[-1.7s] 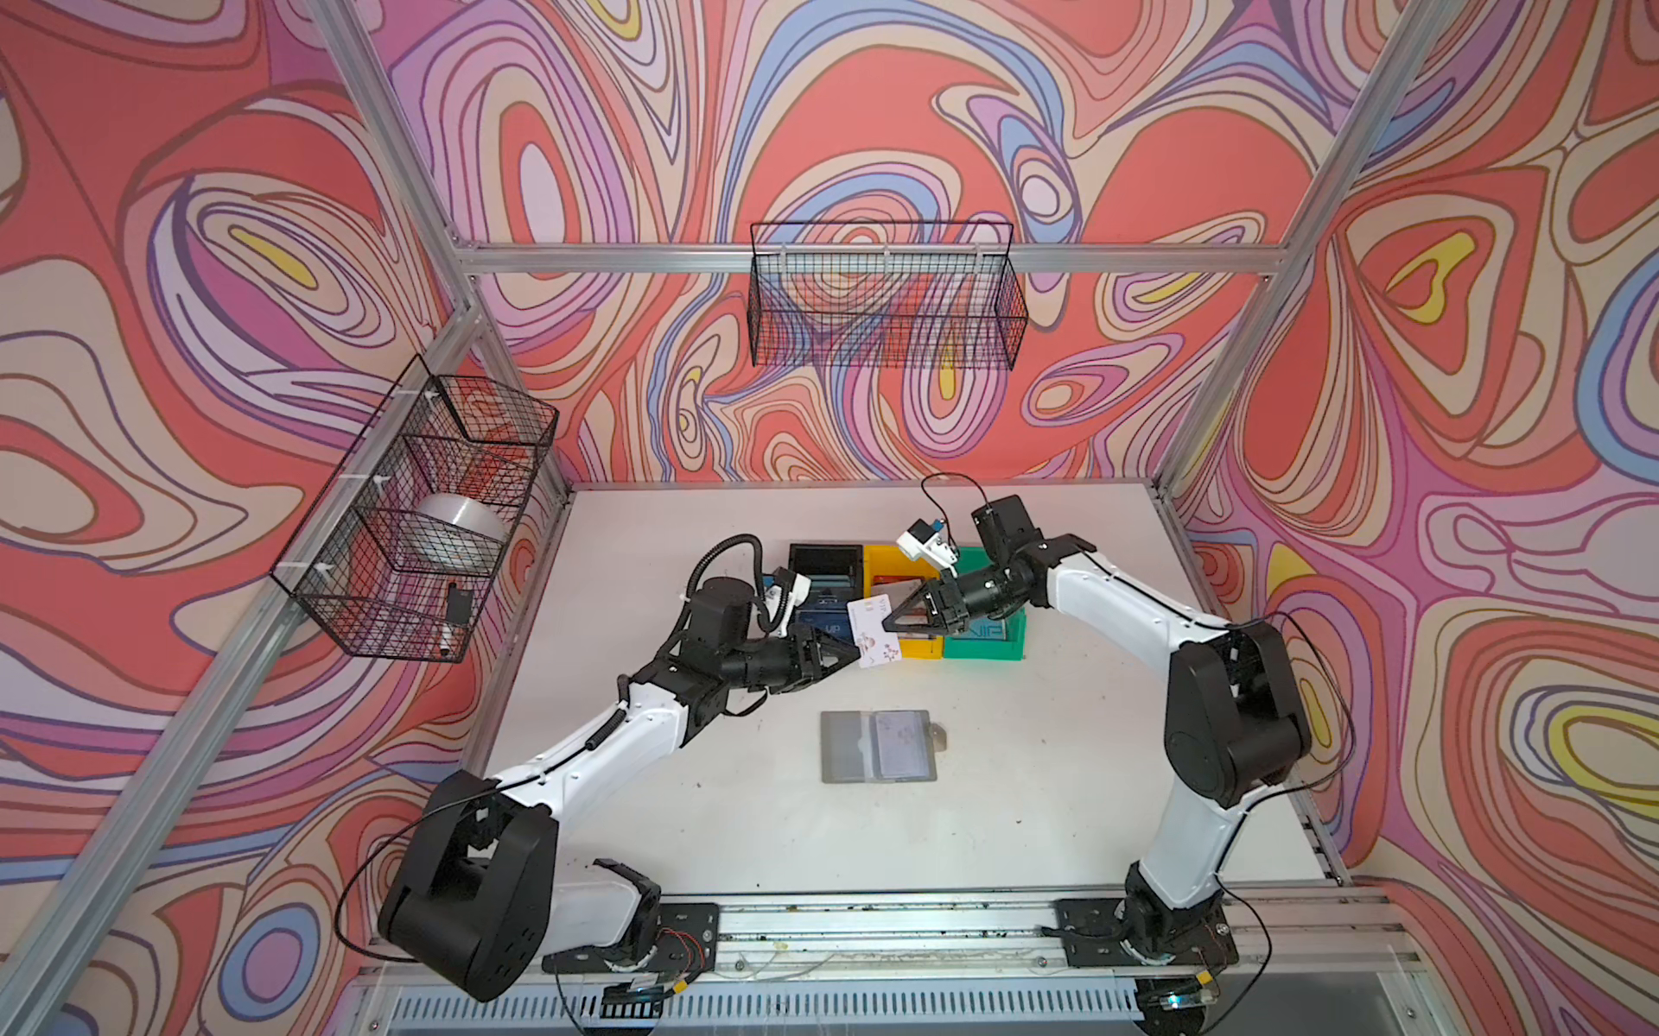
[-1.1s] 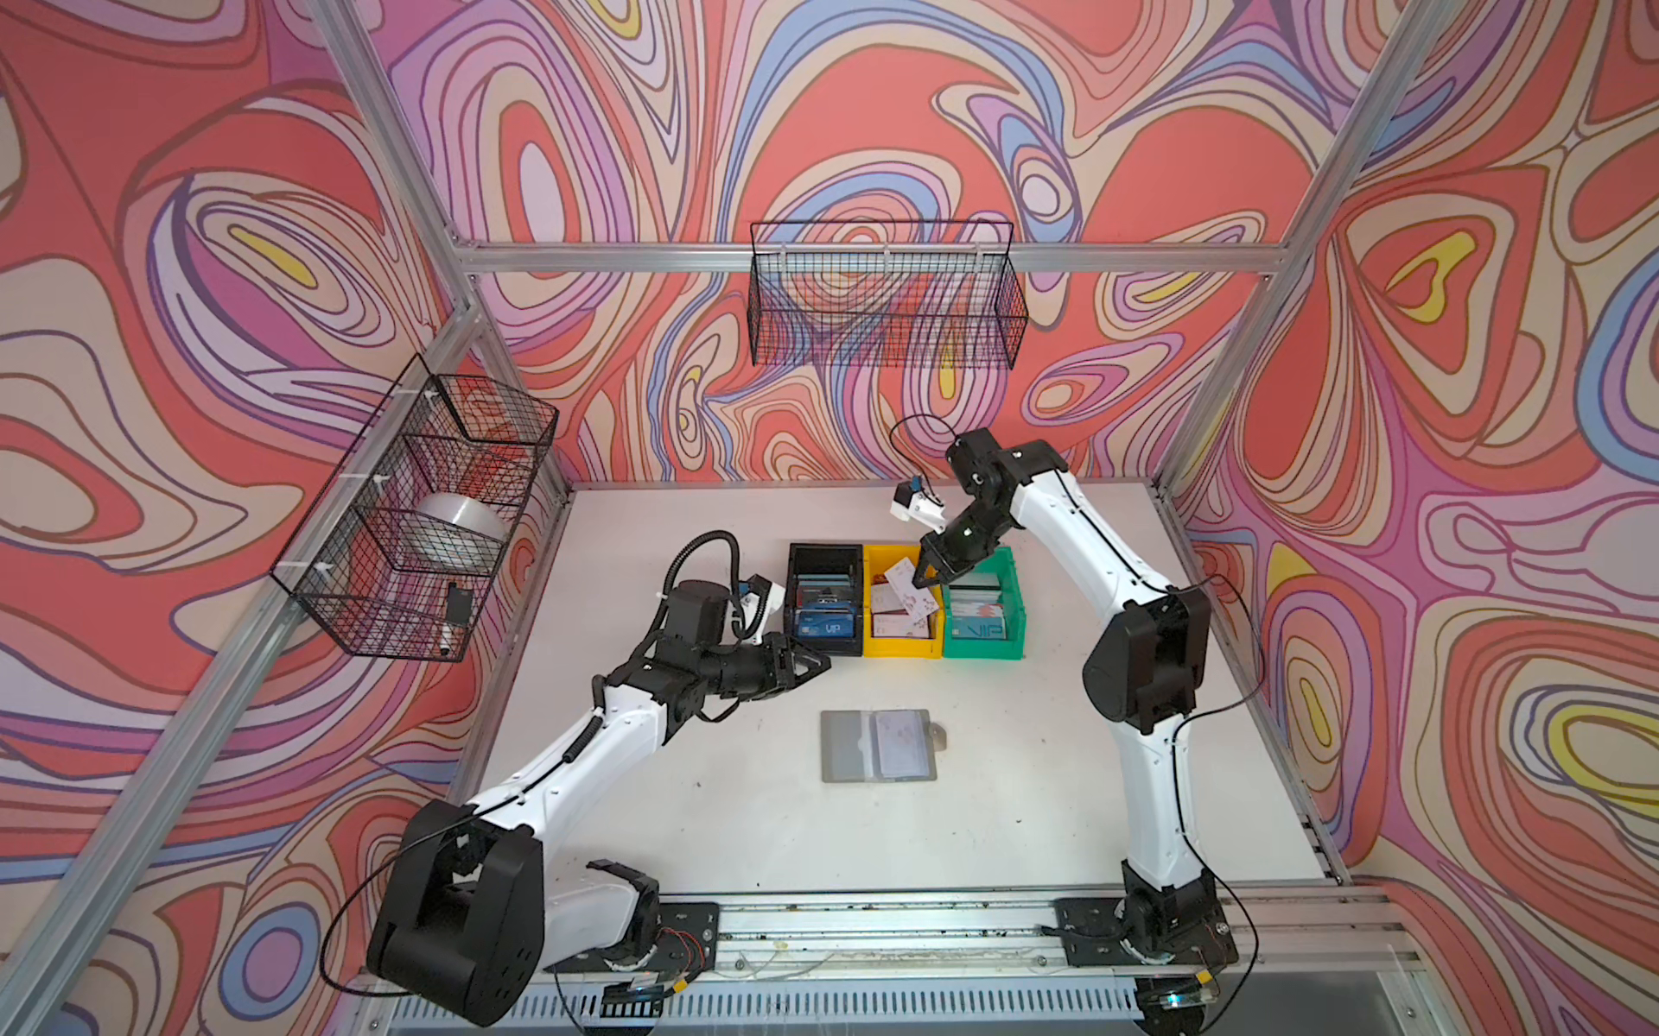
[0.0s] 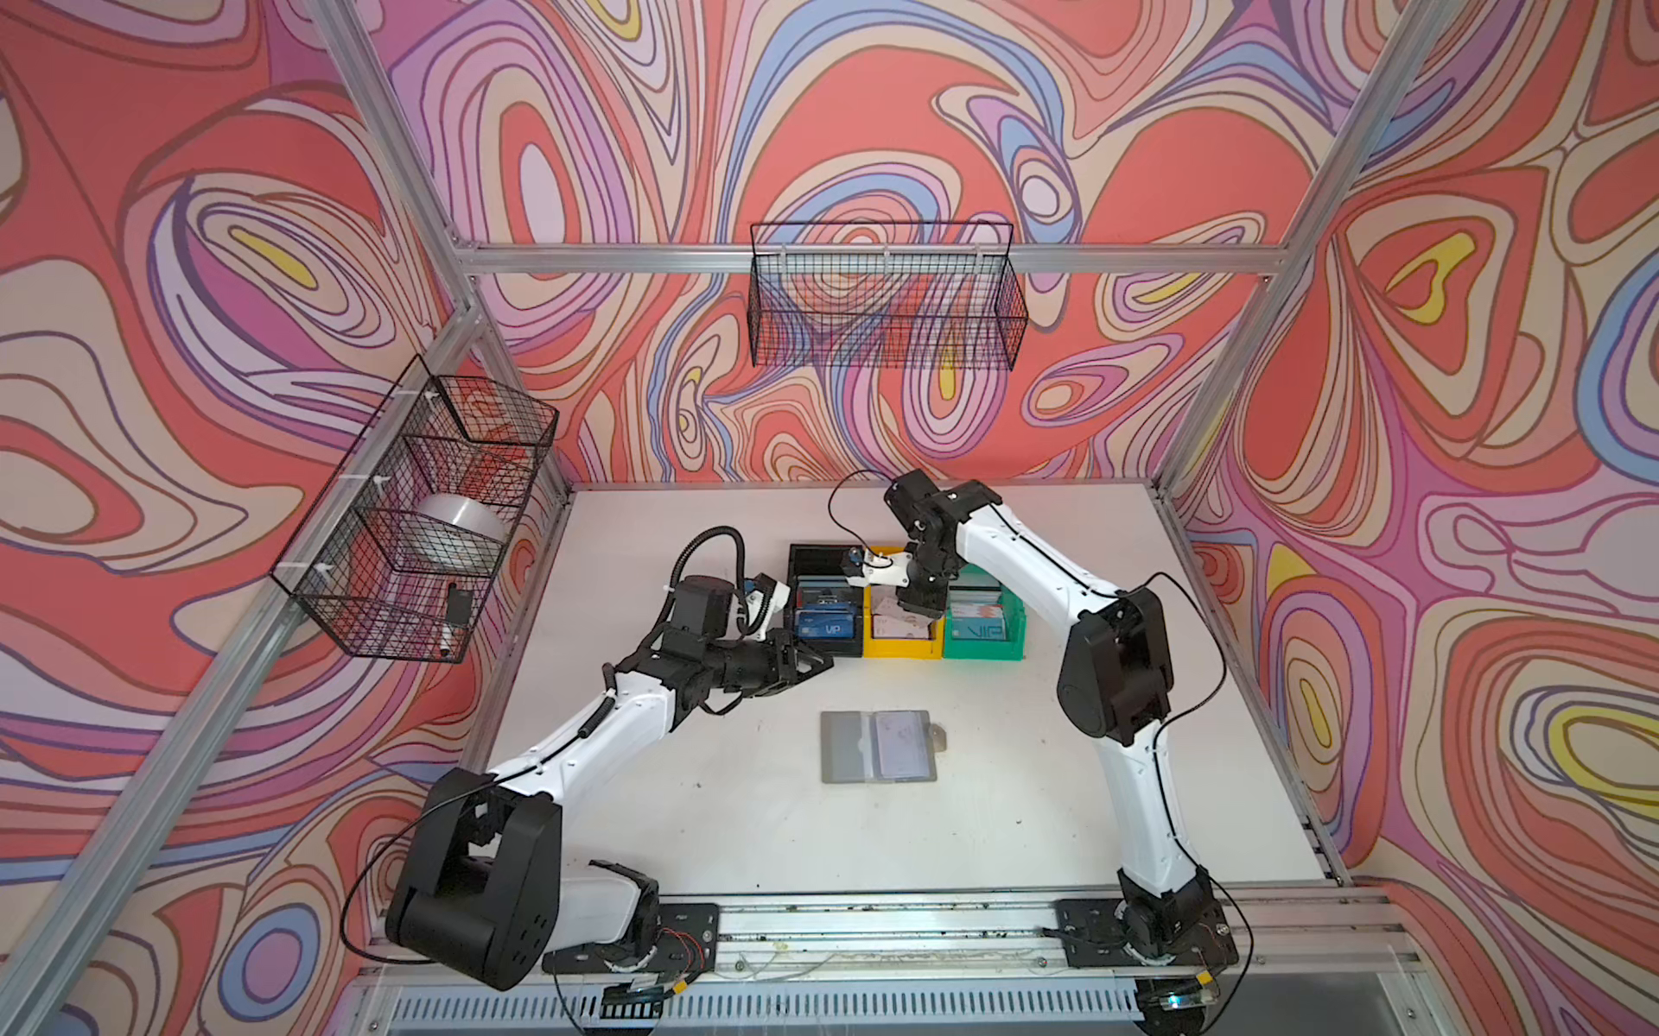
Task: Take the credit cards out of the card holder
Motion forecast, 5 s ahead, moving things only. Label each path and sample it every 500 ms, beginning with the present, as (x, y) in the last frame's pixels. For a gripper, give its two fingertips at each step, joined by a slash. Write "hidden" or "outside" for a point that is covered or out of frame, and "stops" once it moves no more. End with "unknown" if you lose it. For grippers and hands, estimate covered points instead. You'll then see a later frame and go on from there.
robot's left gripper: (822, 666)/(831, 662) (820, 665)/(829, 661) (817, 665)/(826, 660) (816, 666)/(825, 662) (816, 666)/(825, 662) (817, 670)/(826, 665) (843, 748)/(854, 742) stops
robot's right gripper: (909, 608)/(909, 608) (905, 619)/(905, 619) (902, 632)/(902, 632) (895, 631)/(895, 629) (892, 631)/(894, 614) (906, 582)/(918, 554) (916, 702)/(930, 693) (906, 727)/(919, 724) (899, 733)/(911, 731) (902, 727)/(914, 726) (887, 731)/(899, 729)

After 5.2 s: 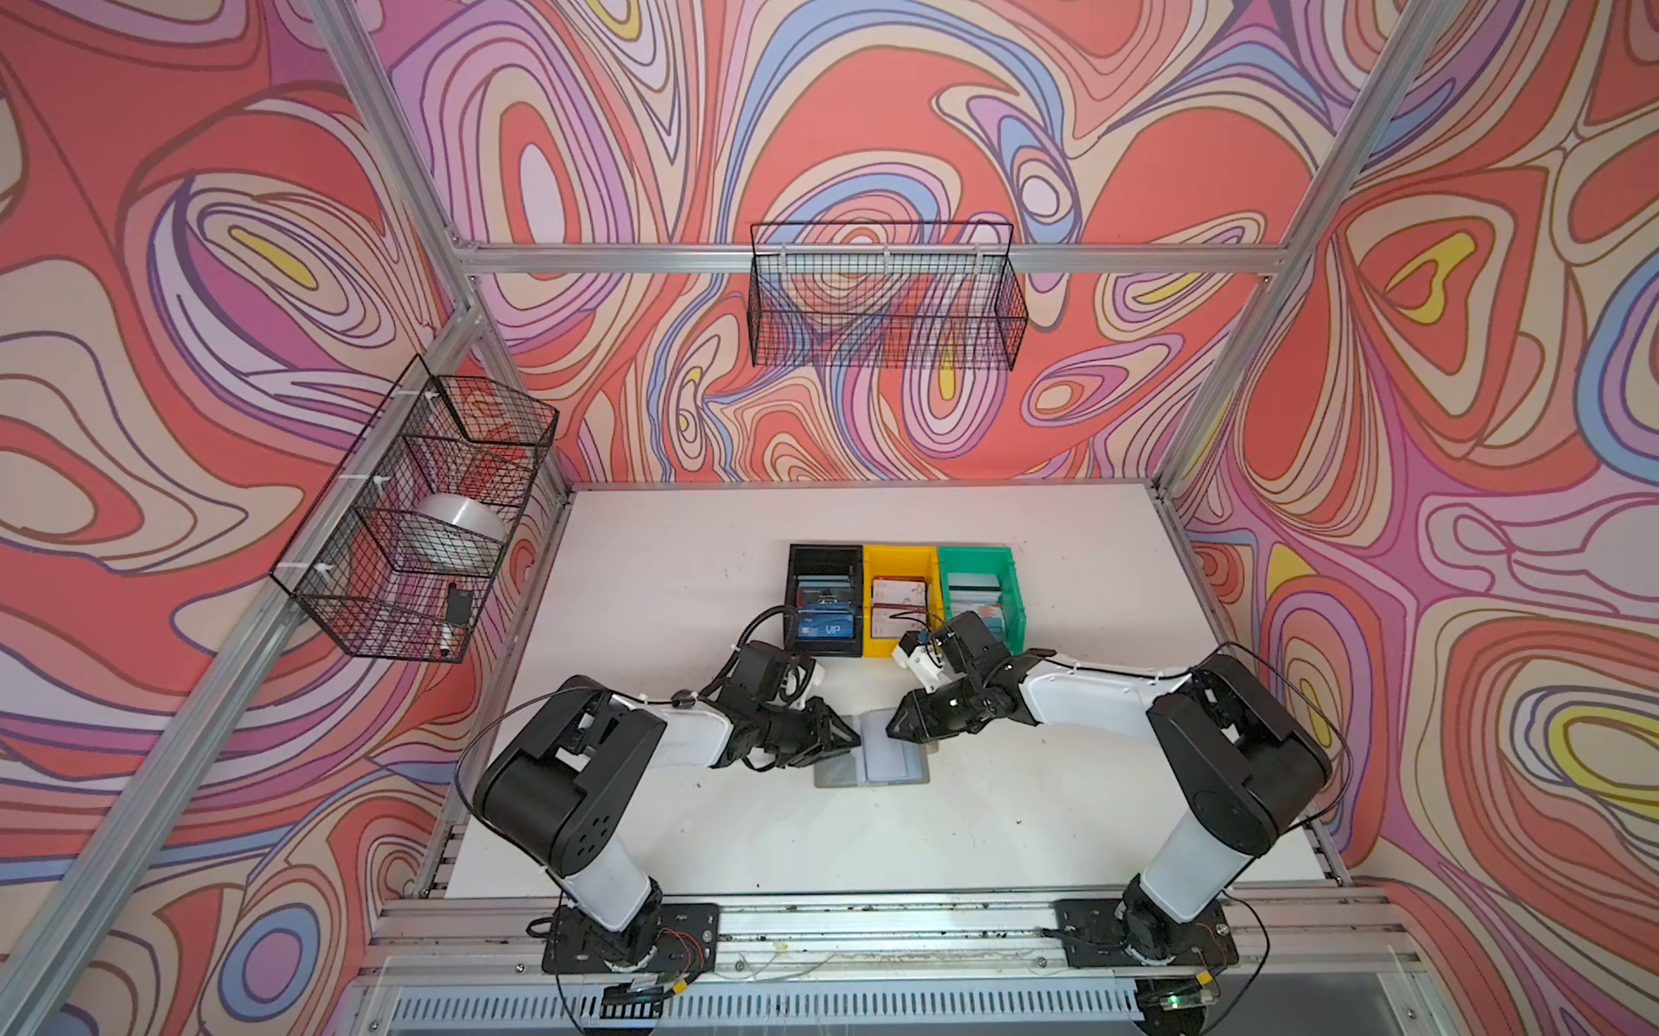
robot's left gripper: (850, 747)/(859, 742) (850, 747)/(859, 742) (807, 720)/(817, 715) (801, 729)/(811, 723) (811, 721)/(822, 714) (851, 738)/(862, 731) (860, 757)/(868, 751) (868, 739)/(877, 733) (860, 753)/(869, 747) stops
robot's right gripper: (888, 733)/(900, 730) (880, 730)/(892, 727) (845, 745)/(855, 743) (835, 747)/(847, 745) (859, 725)/(873, 721) (893, 744)/(902, 743) stops

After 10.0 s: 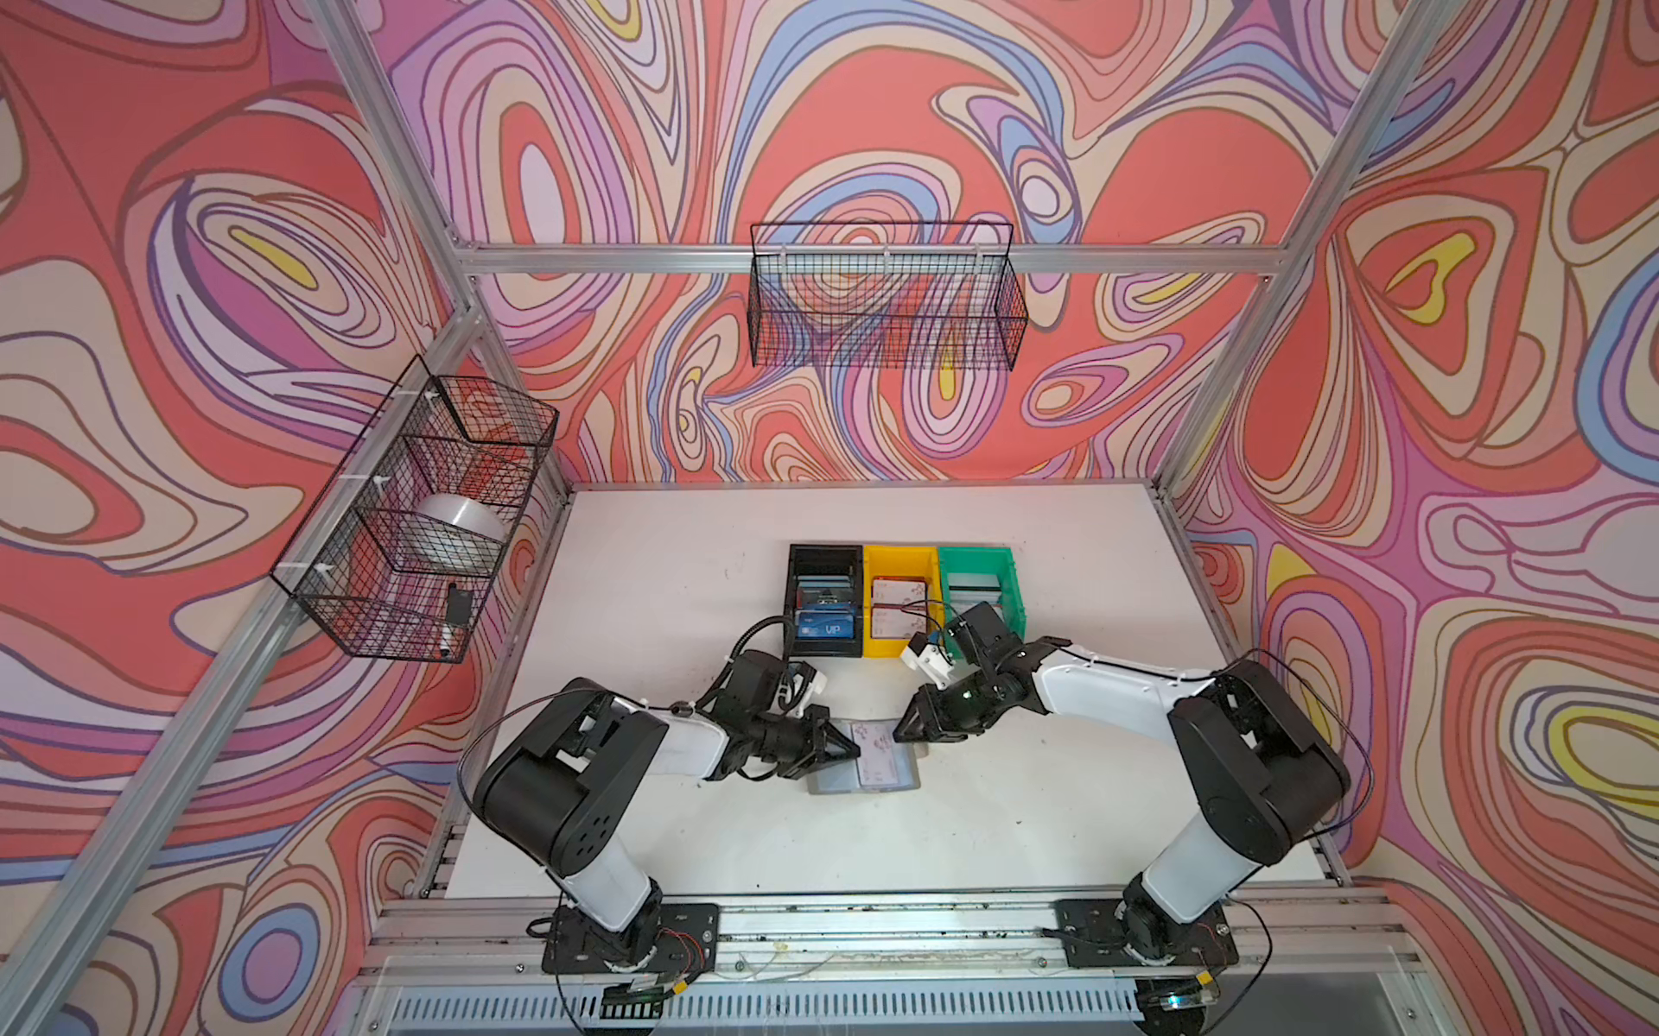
robot's left gripper: (858, 753)/(858, 753) (856, 757)/(859, 755) (859, 755)/(859, 755) (847, 749)/(847, 749) (836, 751)/(836, 751) (831, 750)/(831, 750) (831, 746)/(832, 746) (828, 752)/(833, 748) (825, 757)/(832, 752) (828, 758)/(836, 753) (840, 755)/(840, 755)
robot's right gripper: (896, 737)/(906, 737) (893, 736)/(903, 737) (893, 738)/(903, 738) (894, 742)/(905, 742) (894, 742)/(905, 743) (887, 745)/(896, 746) (885, 745)/(894, 746) (882, 743)/(891, 744) (870, 758)/(879, 760) stops

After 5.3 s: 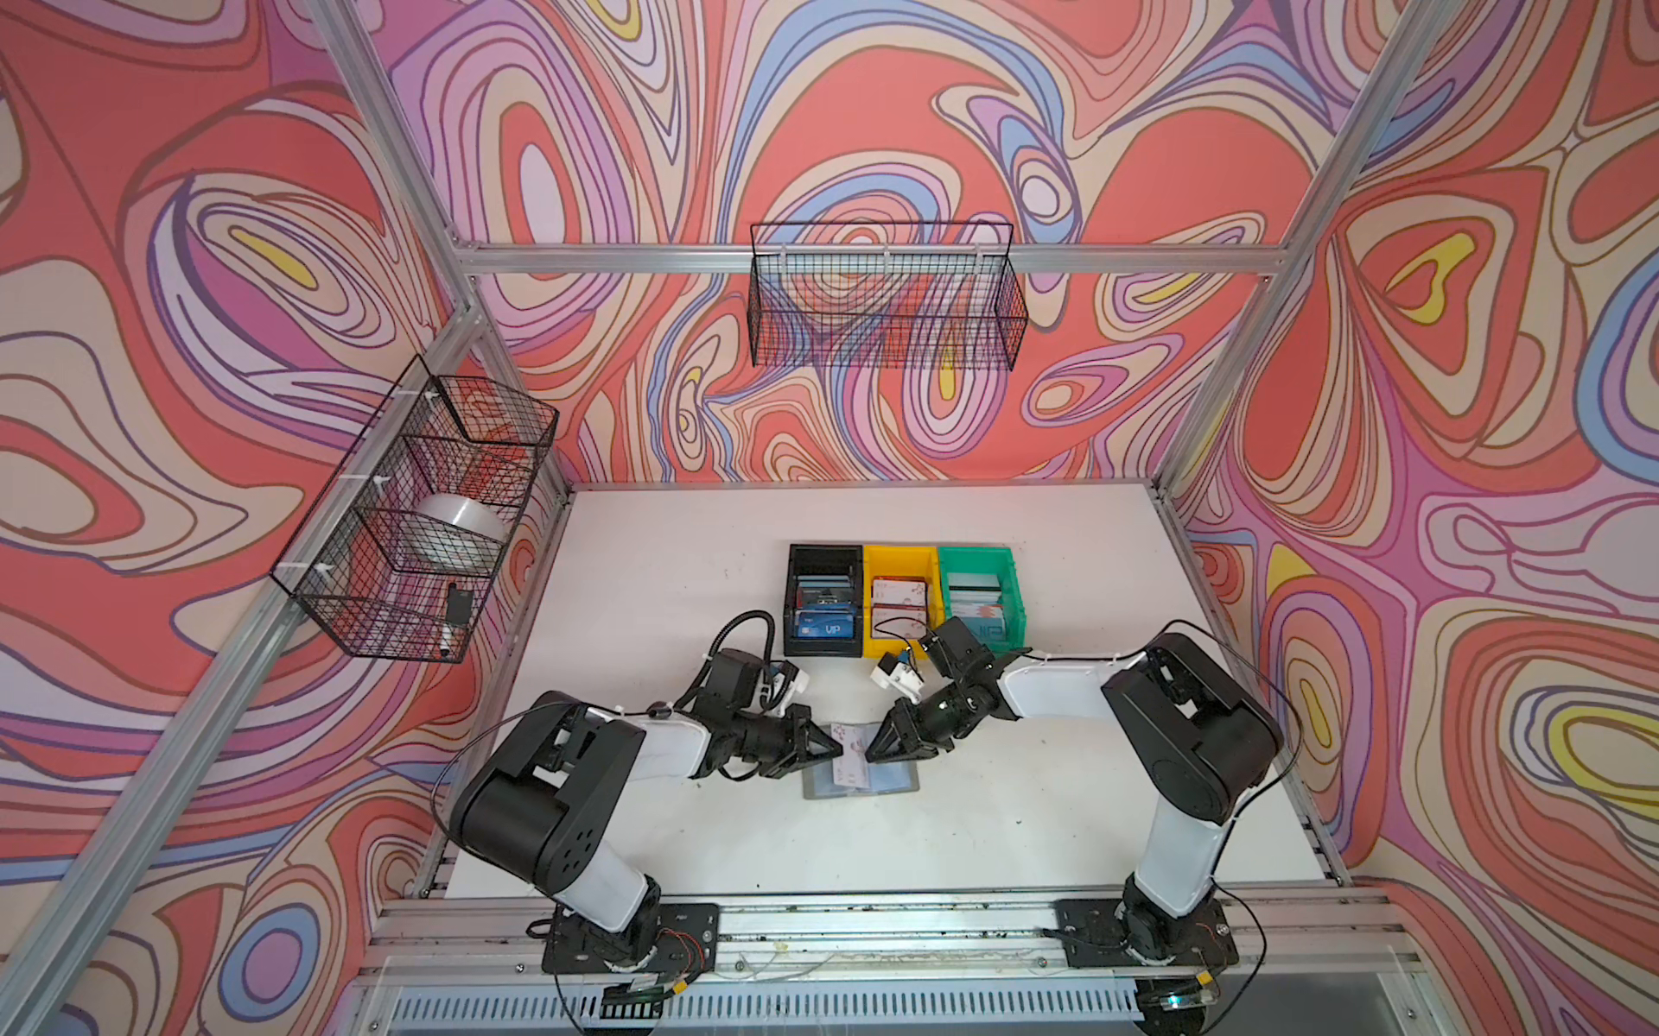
white floral credit card: (850, 756) (840, 726) (844, 709) (847, 707) (848, 707) (849, 702) (850, 699) (850, 698) (850, 694) (853, 682) (871, 648)
robot's left gripper: (840, 752)/(840, 752) (830, 719)/(830, 719) (836, 706)/(836, 706) (836, 705)/(836, 705) (837, 707)/(837, 707) (838, 700)/(838, 700) (839, 698)/(839, 698) (840, 695)/(840, 695) (840, 692)/(840, 692) (832, 703)/(840, 697) (823, 696)/(836, 688)
robot's right gripper: (867, 758)/(875, 759) (864, 747)/(872, 749) (859, 712)/(864, 715) (863, 703)/(866, 707) (873, 694)/(876, 698) (867, 686)/(869, 690) (863, 684)/(865, 688) (861, 686)/(862, 690) (858, 690)/(859, 692) (856, 686)/(856, 686) (881, 657)/(881, 657)

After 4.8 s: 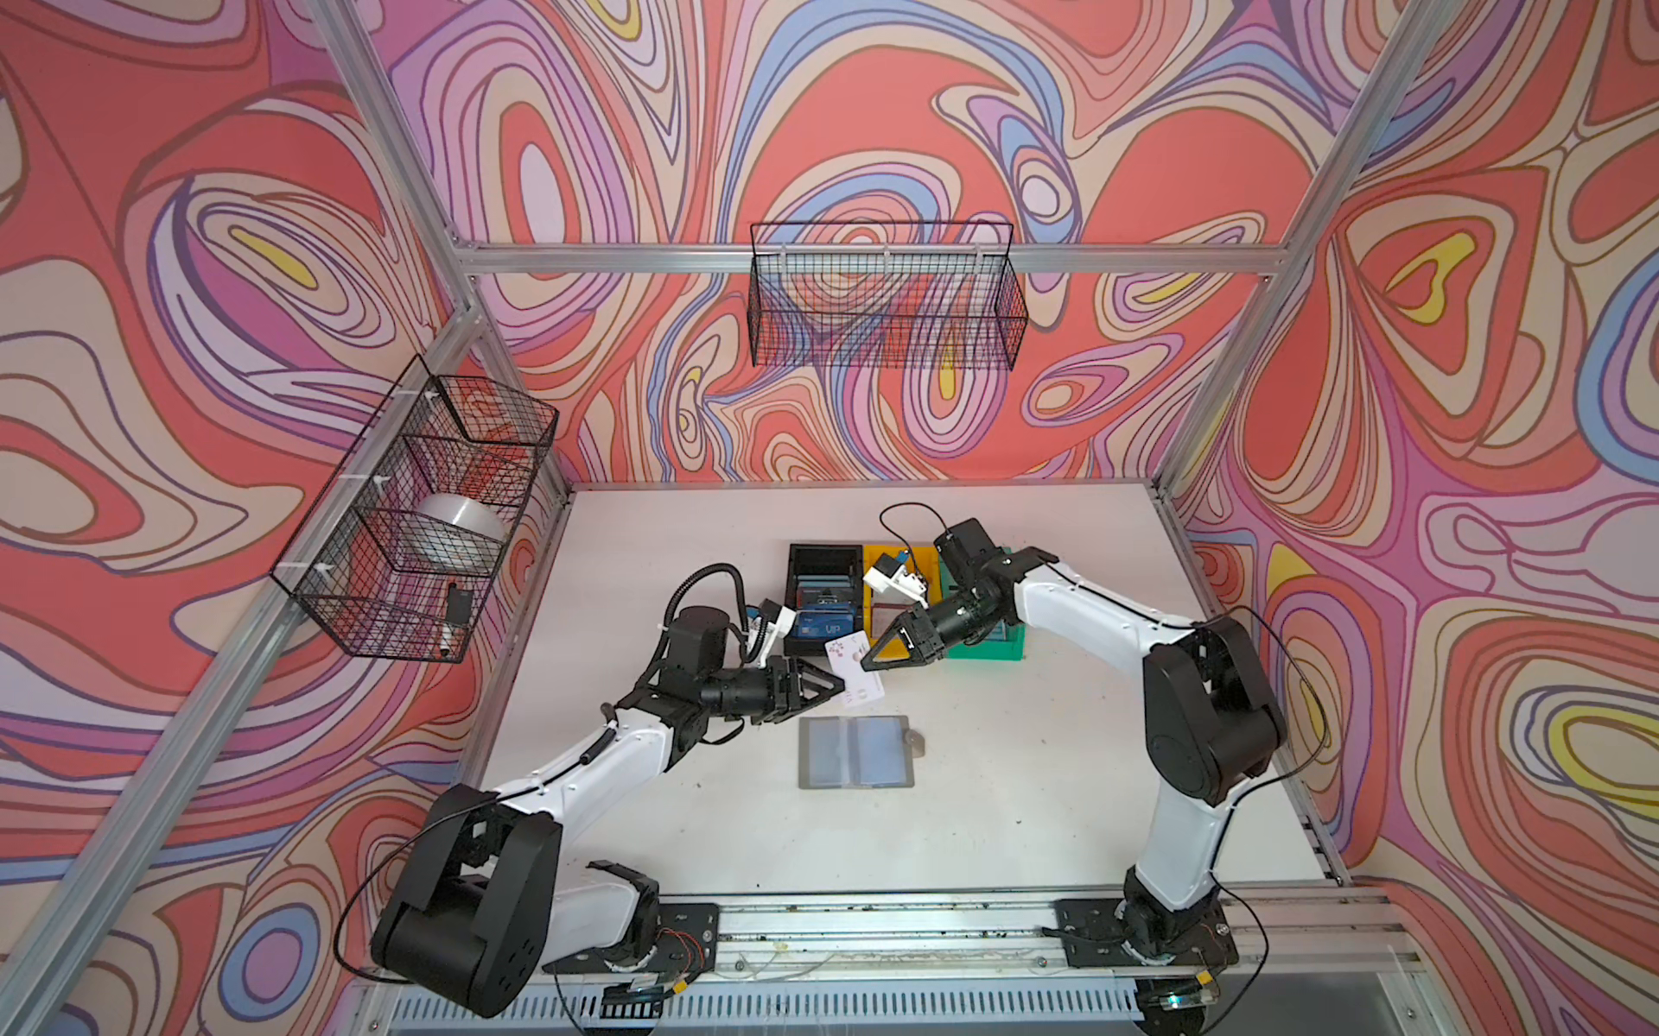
white floral credit card: (855, 668) (889, 624) stops
robot's left gripper: (830, 693)/(842, 686) (824, 694)/(837, 686) (830, 689)/(842, 681) (830, 687)/(843, 680) (830, 687)/(842, 679) (828, 692)/(841, 684) (828, 694)/(841, 686) (828, 693)/(841, 685) (828, 694)/(840, 686) (820, 700)/(835, 692) (768, 655)/(794, 650)
robot's right gripper: (865, 666)/(865, 666) (895, 621)/(895, 621) (926, 598)/(927, 598) (920, 599)/(920, 599) (907, 615)/(907, 615) (909, 628)/(909, 628) (902, 626)/(902, 625) (898, 625)/(898, 620) (894, 621)/(900, 600) (904, 560)/(920, 540) (1007, 599)/(1047, 589)

